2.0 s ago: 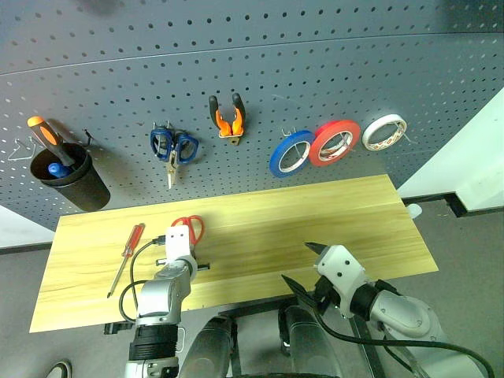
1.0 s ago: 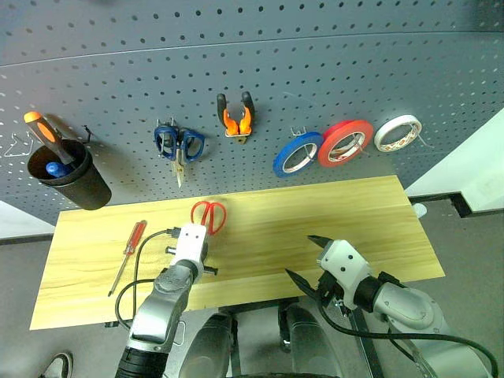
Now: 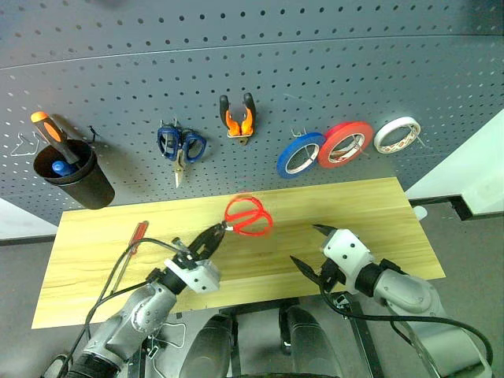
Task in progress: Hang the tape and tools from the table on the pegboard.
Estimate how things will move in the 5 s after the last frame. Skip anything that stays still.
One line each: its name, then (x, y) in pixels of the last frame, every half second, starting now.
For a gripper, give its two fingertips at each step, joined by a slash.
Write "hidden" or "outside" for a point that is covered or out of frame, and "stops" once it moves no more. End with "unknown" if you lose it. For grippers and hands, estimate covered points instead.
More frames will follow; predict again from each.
red-handled scissors: (241, 220) (216, 203) (192, 186) (172, 170) (167, 161) (167, 157) (169, 158) (171, 155) (182, 163) (180, 164) (177, 163)
left gripper: (223, 223)/(226, 228) (200, 209)/(204, 213) (176, 195)/(182, 198) (157, 182)/(165, 185) (155, 173)/(162, 177) (156, 170)/(163, 173) (158, 171)/(166, 175) (161, 169)/(169, 172) (170, 176)/(177, 180) (167, 178)/(175, 182) (166, 175)/(173, 179)
right gripper: (290, 255)/(312, 224) (291, 255)/(312, 224) (293, 255)/(312, 224) (294, 256)/(313, 225) (292, 257)/(311, 225) (287, 253)/(309, 217) (284, 246)/(307, 208) (283, 241)/(307, 201) (286, 243)/(309, 205) (287, 246)/(310, 209) (283, 244)/(307, 205)

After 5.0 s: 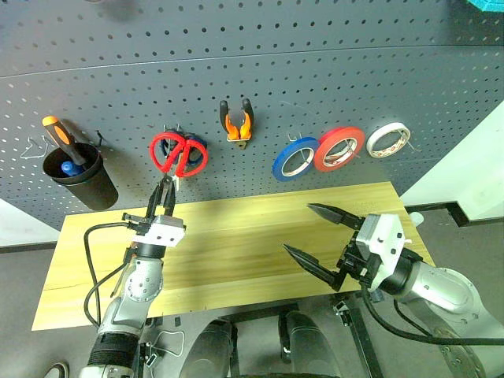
red-handled scissors: (177, 163) (181, 162) (186, 167) (187, 164) (178, 166) (174, 164) (176, 159) (172, 161) (178, 158) (176, 158) (190, 159)
red-handled screwdriver: (129, 255) (129, 255) (129, 255) (129, 255) (129, 255) (127, 252) (128, 252) (138, 267) (164, 257) (180, 233) (193, 221)
left gripper: (166, 175)/(173, 179) (171, 176)/(177, 179) (165, 205)/(186, 211) (105, 240)/(130, 240) (107, 239)/(136, 243) (113, 240)/(135, 243) (129, 240)/(139, 241) (136, 252)/(146, 254) (164, 243)/(174, 246) (185, 220)/(195, 224) (197, 205)/(206, 215)
right gripper: (283, 244)/(307, 205) (288, 222)/(317, 169) (289, 224)/(317, 174) (290, 231)/(319, 185) (292, 231)/(318, 184) (298, 236)/(324, 191) (307, 235)/(332, 190) (302, 235)/(328, 189) (286, 278)/(303, 232) (276, 277)/(294, 240) (283, 244)/(302, 200)

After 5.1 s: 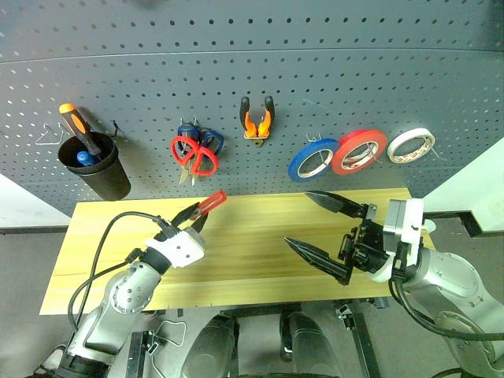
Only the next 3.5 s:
red-handled screwdriver: (195, 218) (183, 169) (149, 128) (115, 111) (91, 124) (78, 137) (81, 153) (74, 172)
left gripper: (199, 202)/(209, 213) (181, 154)/(195, 166) (145, 109)/(165, 120) (109, 90)/(131, 100) (82, 109)/(104, 114) (48, 113)/(86, 117) (37, 99)/(107, 111) (178, 78)/(239, 124)
right gripper: (284, 237)/(304, 192) (287, 236)/(307, 190) (291, 229)/(310, 184) (297, 225)/(316, 179) (307, 229)/(323, 184) (311, 233)/(328, 188) (311, 235)/(329, 193) (307, 234)/(327, 195)

